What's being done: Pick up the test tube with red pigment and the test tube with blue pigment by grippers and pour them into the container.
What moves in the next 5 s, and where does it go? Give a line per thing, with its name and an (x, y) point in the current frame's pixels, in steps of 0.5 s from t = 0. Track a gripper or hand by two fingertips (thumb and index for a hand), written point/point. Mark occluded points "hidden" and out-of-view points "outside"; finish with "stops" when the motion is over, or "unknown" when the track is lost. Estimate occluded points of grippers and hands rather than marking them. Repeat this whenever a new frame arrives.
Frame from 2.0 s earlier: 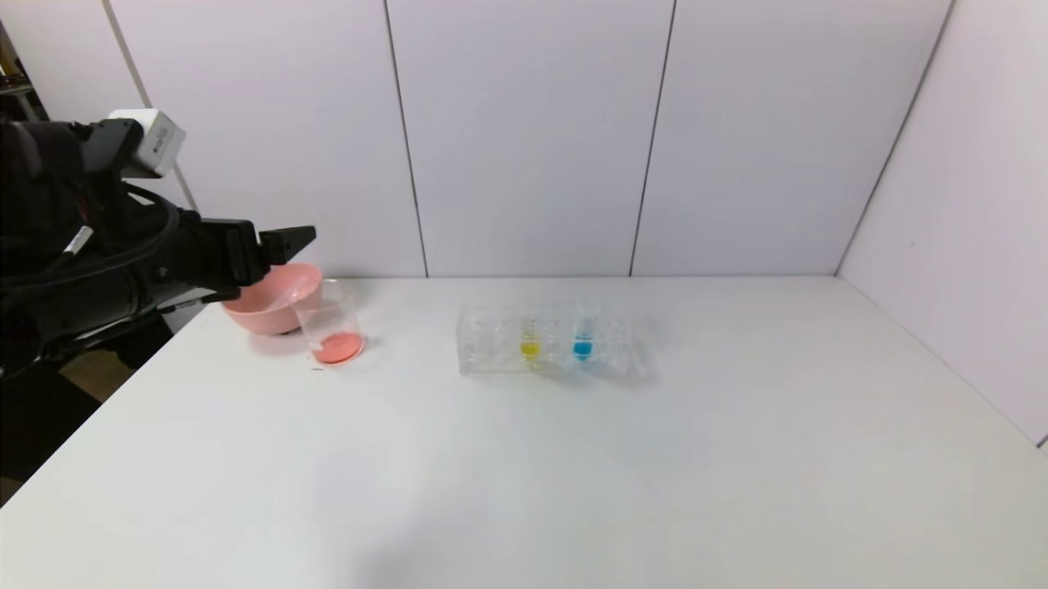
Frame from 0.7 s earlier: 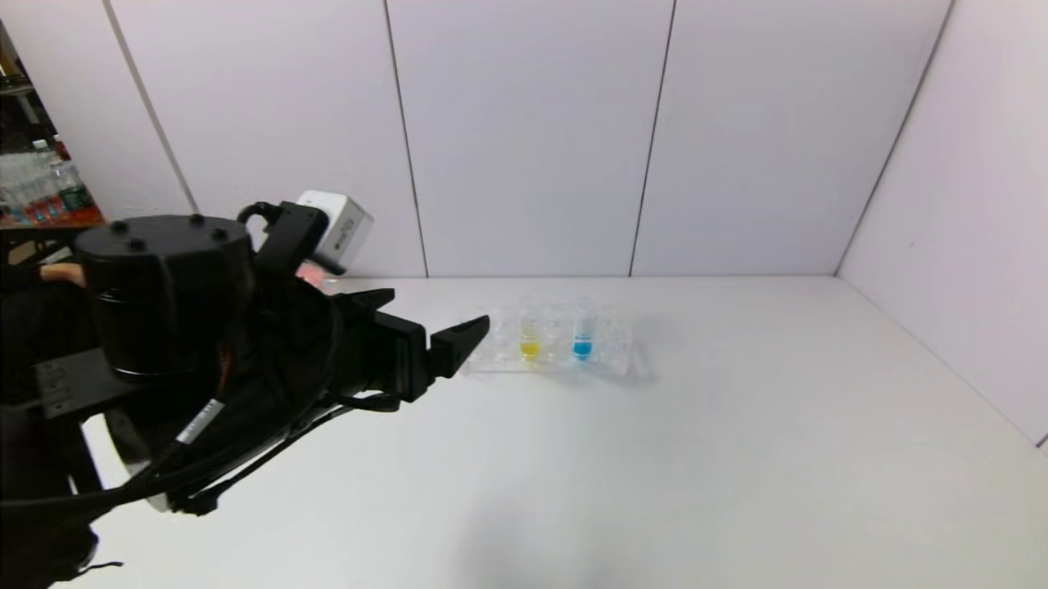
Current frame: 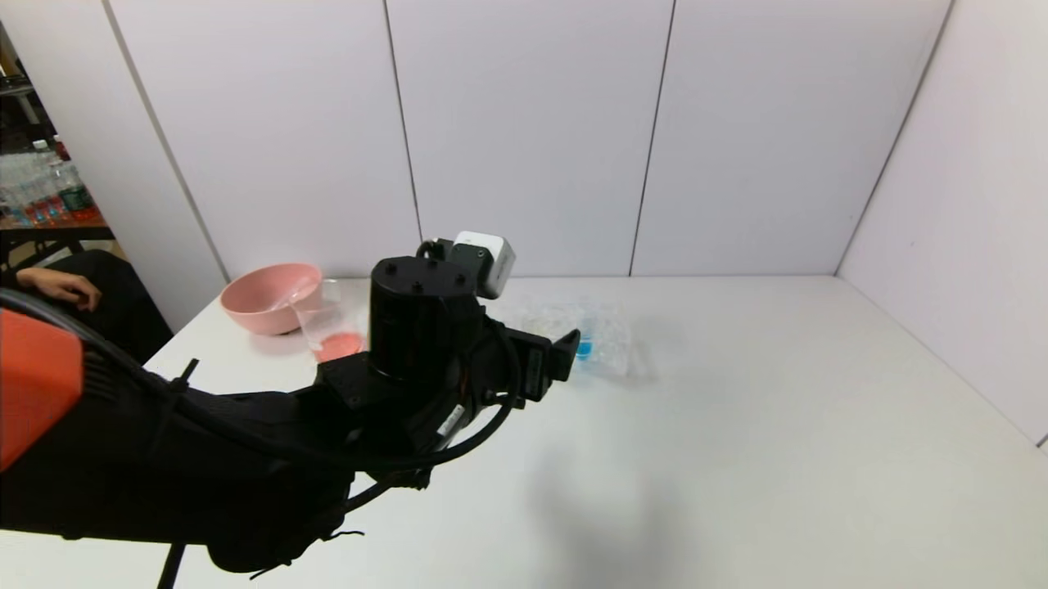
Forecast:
robot's left gripper: (485, 313)/(568, 334) (514, 314)/(594, 332) (533, 322)/(609, 338) (549, 319)/(622, 335) (557, 320)/(627, 334) (562, 320)/(631, 335) (565, 320)/(634, 336) (566, 320)/(633, 335) (583, 324)/(612, 331) (589, 325)/(604, 328) (586, 317)/(601, 320)

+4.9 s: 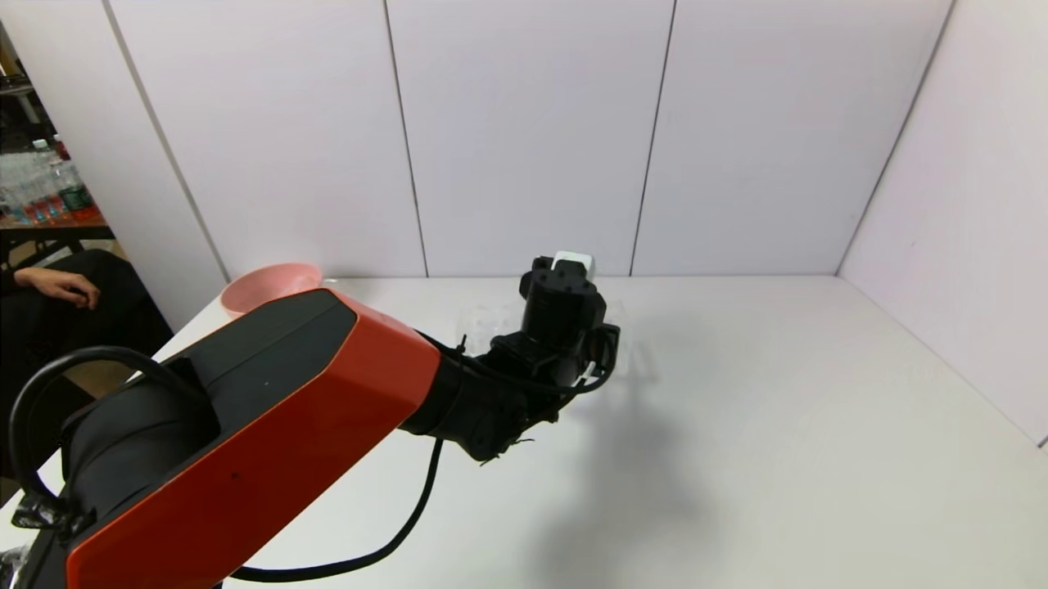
test tube with blue pigment: hidden hidden hidden (580, 259) (500, 228) (415, 196) (327, 170) (260, 172) (211, 174) (206, 184) (217, 203)
human hand: (97, 293)/(92, 308) (97, 293)/(92, 308) outside outside outside outside outside outside (128, 273)/(141, 298) (119, 282)/(129, 307) (110, 288)/(120, 313)
robot's left gripper: (586, 319)/(602, 322) (582, 301)/(598, 304) (579, 277)/(595, 280) (570, 252)/(588, 255) (521, 206)/(540, 210) (430, 174)/(450, 177) (313, 161)/(334, 163) (235, 162)/(257, 163) (187, 167)/(209, 168) (191, 170)/(212, 172) (198, 198)/(216, 203)

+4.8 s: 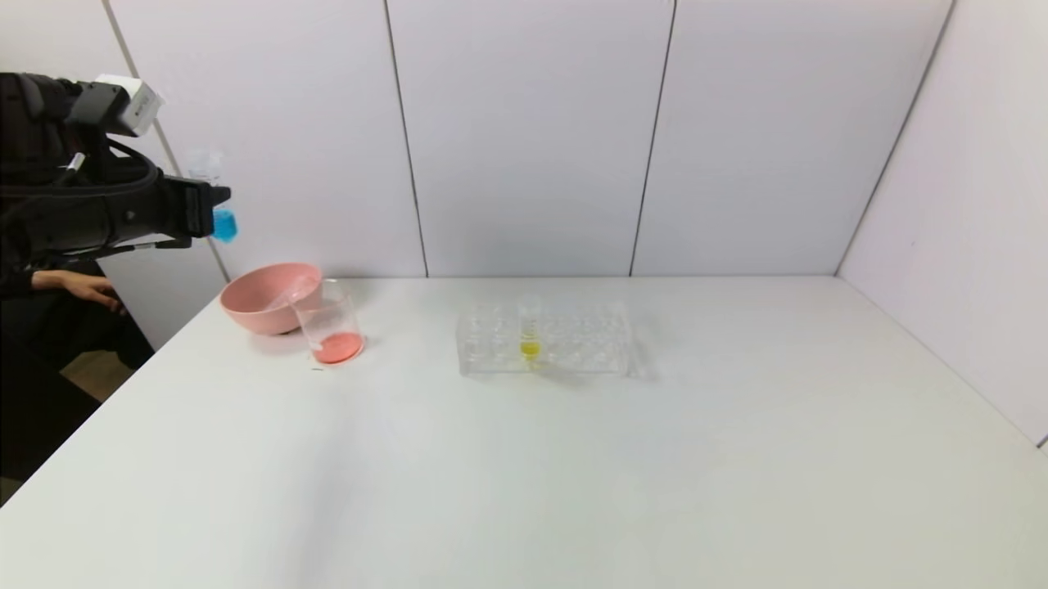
test tube with blue pigment: (215, 196) (221, 213) (227, 230) (235, 240) (237, 243) (232, 248) (235, 253) (244, 256) (251, 259) (257, 260) (262, 260)
human hand: (111, 288)/(121, 313) (108, 289)/(119, 313) (104, 290)/(115, 314) (97, 290)/(108, 312) (92, 290)/(103, 310) (88, 290)/(99, 310) (80, 292)/(93, 312) stops
robot's left gripper: (201, 187)/(220, 190) (202, 201)/(217, 207) (218, 218)/(230, 227) (234, 224)/(243, 235) (231, 232)/(236, 244) (231, 236)/(233, 250) (228, 243)/(231, 256) (241, 245)/(244, 259) (249, 248)/(252, 262) (255, 251)/(257, 265) (261, 251)/(262, 265)

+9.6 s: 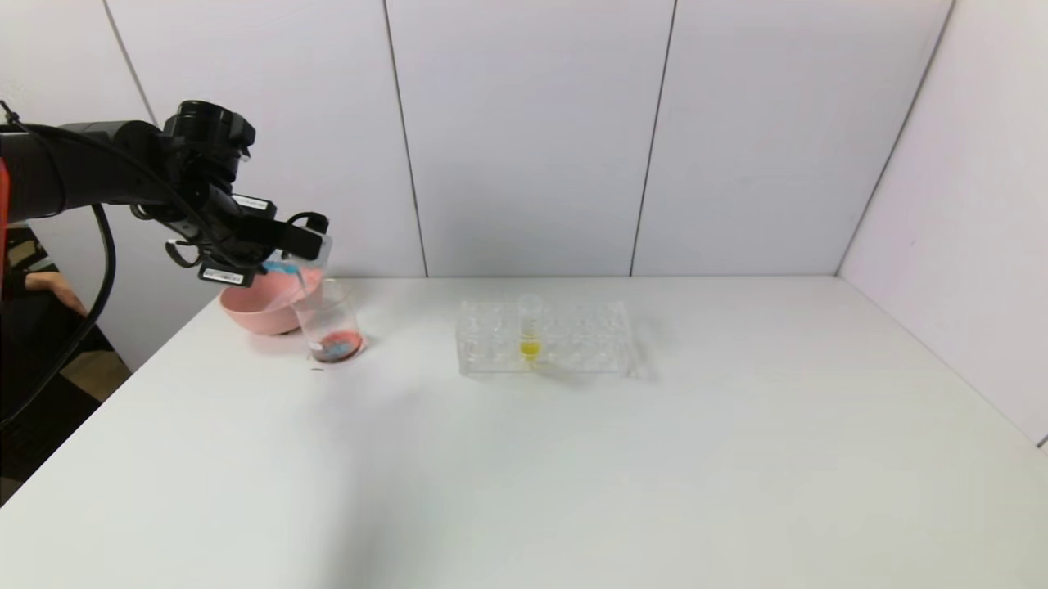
test tube with blue pigment: (277, 265) (278, 264) (279, 264) (281, 262) (284, 256) (287, 251) (283, 230) (274, 195) (251, 154) (237, 188) (237, 228)
robot's left gripper: (267, 252)/(262, 266) (266, 252)/(261, 266) (264, 251)/(259, 265) (269, 251)/(263, 265) (271, 252)/(265, 266) (267, 244)/(264, 259) (279, 226)/(287, 238) (262, 189)/(278, 195) (234, 145)/(252, 145) (222, 178)/(239, 178) (220, 215)/(236, 214)

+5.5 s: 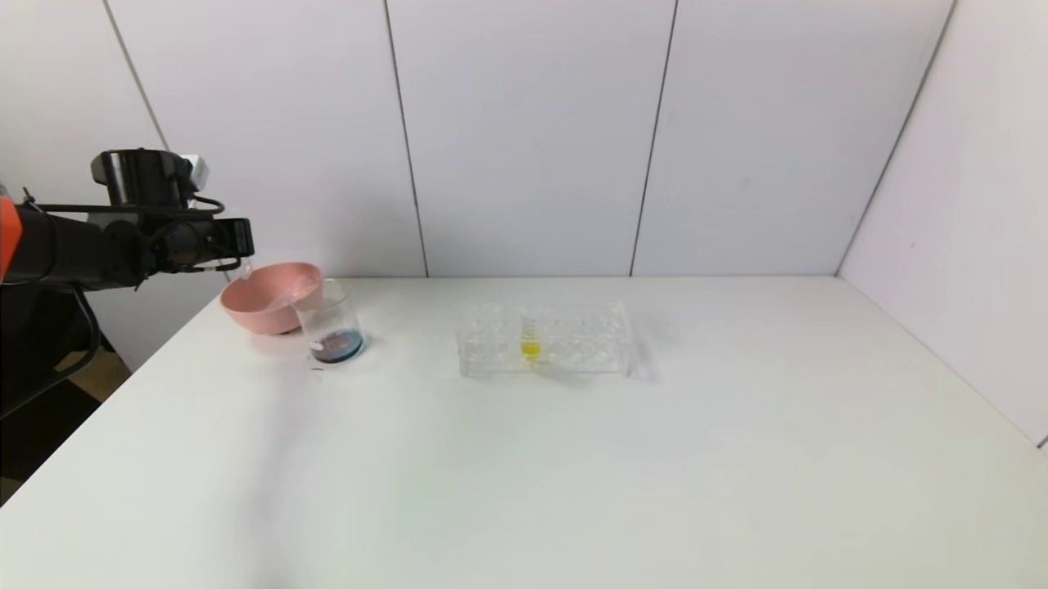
test tube with blue pigment: (237, 252) (250, 283) (254, 289) stops
robot's left gripper: (227, 237)/(243, 236) (224, 243)/(256, 241) (203, 240)/(271, 235) (188, 215)/(261, 212) (176, 176)/(262, 183) (80, 126)/(195, 145) outside outside outside outside outside

